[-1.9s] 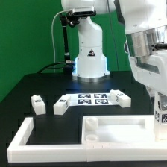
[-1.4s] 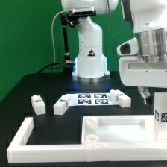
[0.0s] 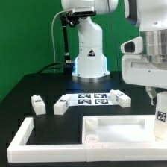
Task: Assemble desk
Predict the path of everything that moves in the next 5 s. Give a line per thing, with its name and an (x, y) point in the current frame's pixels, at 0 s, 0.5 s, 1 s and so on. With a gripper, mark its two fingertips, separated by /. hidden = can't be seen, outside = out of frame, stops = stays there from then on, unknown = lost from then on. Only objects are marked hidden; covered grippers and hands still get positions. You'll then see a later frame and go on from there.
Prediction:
gripper: (159, 106)/outside (159, 106)/(164, 110) (157, 105)/outside (152, 107)/outside (158, 106)/outside (159, 106)/outside (160, 106)/(166, 109) (159, 104)/outside (153, 106)/outside (146, 111)/outside (154, 110)/outside

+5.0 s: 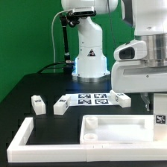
white square tabletop: (124, 131) (125, 132) (124, 132) (123, 128) (119, 129) stops
white tagged desk leg: (161, 118) (161, 118) (162, 118) (162, 118) (156, 117) (154, 117) stops
gripper: (154, 110)/outside (156, 109)/outside (160, 108)/(165, 112) (165, 108)/(165, 113) (165, 107)/(163, 114) (166, 104)/(164, 115) outside outside outside (165, 77)/outside (161, 79)/outside

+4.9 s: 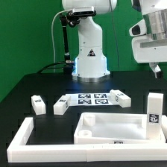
white tagged desk leg: (121, 98) (121, 98) (121, 98) (121, 98) (121, 98) (121, 98) (121, 98) (121, 98) (120, 98) (117, 93) (114, 85)
gripper: (162, 78)/outside (143, 86)/outside (140, 93)/(163, 90) (126, 97)/(146, 94) (126, 95)/(146, 91) (122, 94)/(141, 91) (116, 99)/(134, 95) (115, 101)/(132, 97) (116, 101)/(127, 99) (117, 100)/(125, 99) (115, 87)/(123, 85)

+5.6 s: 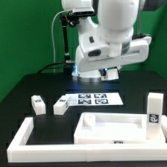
white tagged desk leg: (110, 75) (105, 72) (98, 72) (86, 76) (72, 80) (71, 81) (74, 83) (76, 88) (77, 95) (81, 102) (83, 107)
gripper: (105, 75)/(114, 73) (97, 66)/(108, 64) (92, 69)/(103, 67) (79, 67)/(92, 67) (61, 69)/(73, 70) (90, 70)/(103, 69) (76, 71)/(89, 70) (69, 78)/(82, 78) (67, 83)/(80, 84) (75, 93)/(88, 93) (76, 97)/(88, 97)

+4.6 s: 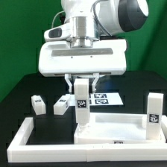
white square tabletop: (118, 130) (118, 130) (119, 130) (117, 130) (117, 130) (117, 130) (117, 130) (117, 130) (120, 131) (123, 131) (124, 132)
white tagged desk leg: (154, 117) (154, 117) (154, 118) (152, 117) (152, 117) (152, 117) (152, 117) (152, 117) (156, 117) (161, 117) (163, 117)
white tagged desk leg: (82, 104) (83, 108) (84, 113) (83, 114) (82, 113) (81, 113) (81, 113) (82, 113) (82, 113) (88, 115) (93, 116)
gripper: (75, 94)/(88, 94) (76, 98)/(89, 98) (77, 104)/(89, 104) (75, 105)/(89, 106) (68, 105)/(96, 106) (69, 105)/(97, 106) (73, 106)/(101, 101) (69, 108)/(95, 104) (76, 107)/(88, 106) (84, 107)/(91, 109) (91, 109)/(93, 113)

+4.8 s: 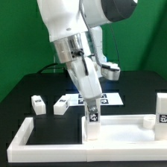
gripper: (91, 109)/(93, 112) (90, 108)/(94, 114) (86, 109)/(105, 112) (78, 109)/(107, 107) (84, 109)/(100, 108) (87, 108)/(97, 110) (91, 108)/(94, 111) (87, 106)/(104, 111) (78, 107)/(106, 107) (84, 110)/(107, 108) (87, 109)/(99, 110)

